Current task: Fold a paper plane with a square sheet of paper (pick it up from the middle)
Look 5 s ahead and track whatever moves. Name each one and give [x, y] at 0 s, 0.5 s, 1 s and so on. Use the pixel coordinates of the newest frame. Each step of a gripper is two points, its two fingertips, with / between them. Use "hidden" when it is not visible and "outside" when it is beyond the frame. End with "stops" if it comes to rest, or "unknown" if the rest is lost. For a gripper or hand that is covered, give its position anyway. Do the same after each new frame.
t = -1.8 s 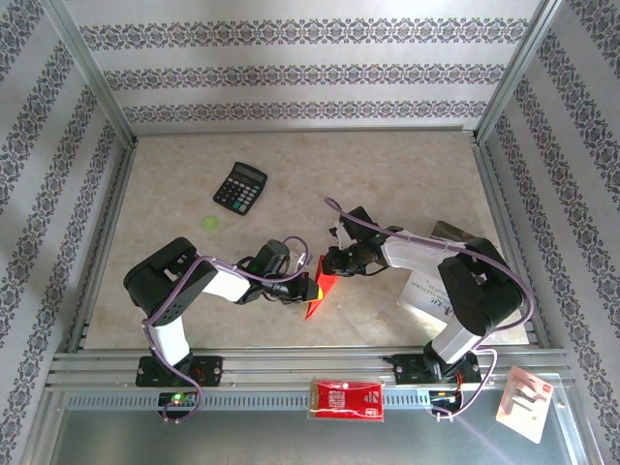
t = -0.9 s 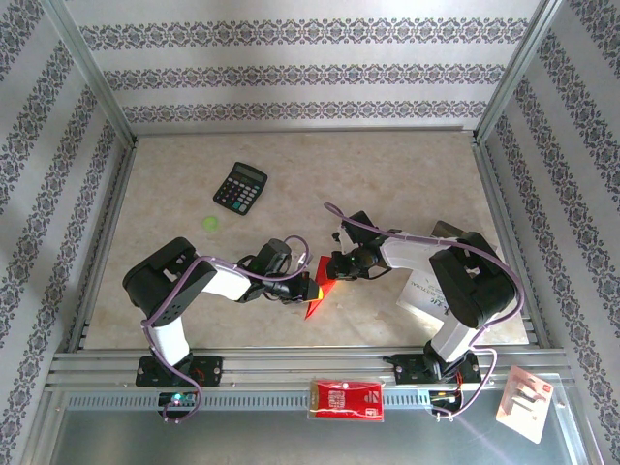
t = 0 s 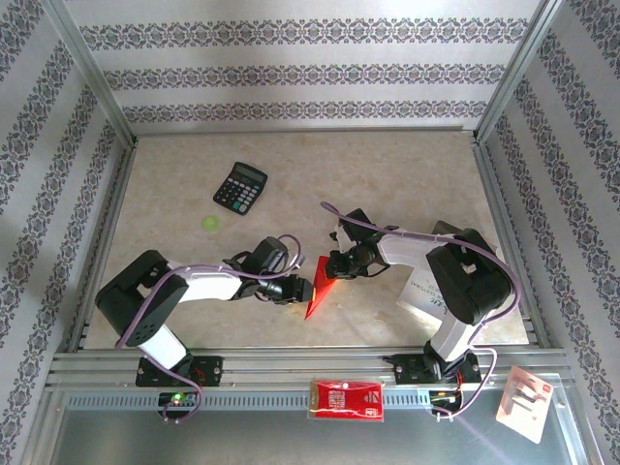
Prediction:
robot's left gripper: [307, 299]/[314, 298] [321, 302]/[323, 302] [322, 300]/[324, 300] [317, 303]/[319, 303] [315, 305]/[317, 305] [317, 302]/[319, 303] [321, 302]/[324, 303] [318, 304]/[320, 304] [315, 306]/[316, 306] [314, 308]/[314, 308] [309, 313]/[310, 313]

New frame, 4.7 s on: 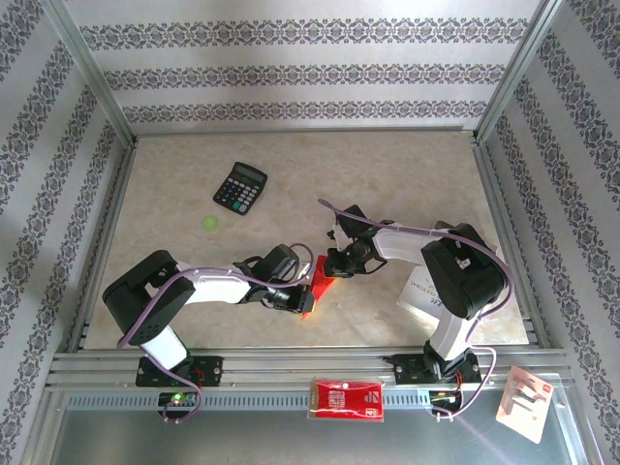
robot's left gripper: [313, 309]/[313, 309] [308, 314]/[308, 314] [301, 322]/[302, 322] [315, 311]/[316, 311] [312, 309]/[312, 309] stops
robot's right gripper: [328, 276]/[329, 276] [328, 276]/[329, 276] [328, 276]/[329, 276] [328, 276]/[329, 276] [327, 275]/[330, 276] [325, 265]/[329, 265] [318, 293]/[319, 293] [312, 298]/[312, 298] [313, 297]/[313, 297] [319, 285]/[320, 285] [325, 274]/[325, 274]

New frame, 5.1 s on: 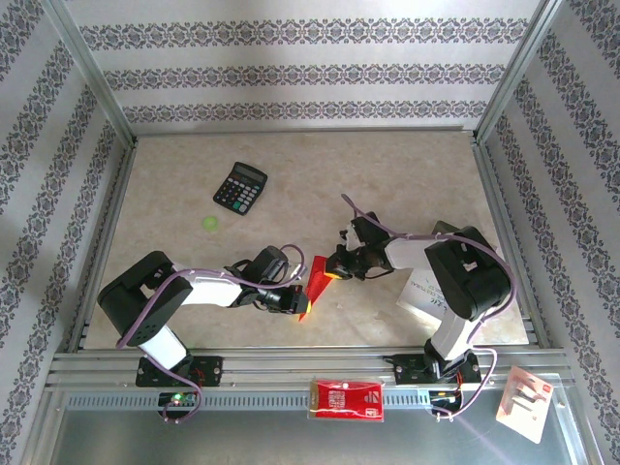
red folded paper: [319, 280] [319, 279] [317, 279] [315, 280] [315, 279] [320, 280] [327, 282] [334, 285] [334, 286] [327, 279] [315, 265]
robot's left gripper: [308, 311]/[308, 311] [307, 310]/[307, 310] [303, 304]/[310, 303] [268, 277]/[278, 274] [267, 281]/[278, 277] [267, 282]/[279, 277] [291, 286]/[304, 283] [310, 282]/[321, 279] [320, 281]/[331, 278] [322, 275]/[322, 275] [302, 260]/[302, 260]
robot's right gripper: [326, 272]/[326, 272] [336, 256]/[336, 256] [344, 238]/[350, 240] [312, 277]/[340, 279] [311, 278]/[336, 281] [328, 278]/[335, 279] [340, 276]/[340, 276] [343, 278]/[344, 279] [341, 277]/[342, 277] [341, 275]/[342, 275] [327, 258]/[327, 258]

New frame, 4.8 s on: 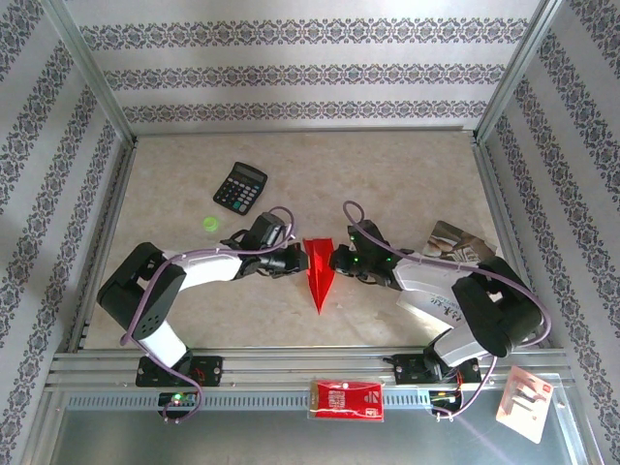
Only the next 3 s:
robot's left gripper: [309, 266]/[309, 266] [296, 259]/[296, 259] [294, 266]/[299, 263] [283, 258]/[294, 254] [180, 215]/[217, 209] [162, 234]/[196, 228] [179, 220]/[212, 219]
robot's right gripper: [332, 262]/[332, 262] [326, 260]/[328, 260] [322, 254]/[328, 256] [331, 240]/[340, 244] [379, 203]/[414, 203] [405, 219]/[440, 221] [408, 214]/[442, 217]

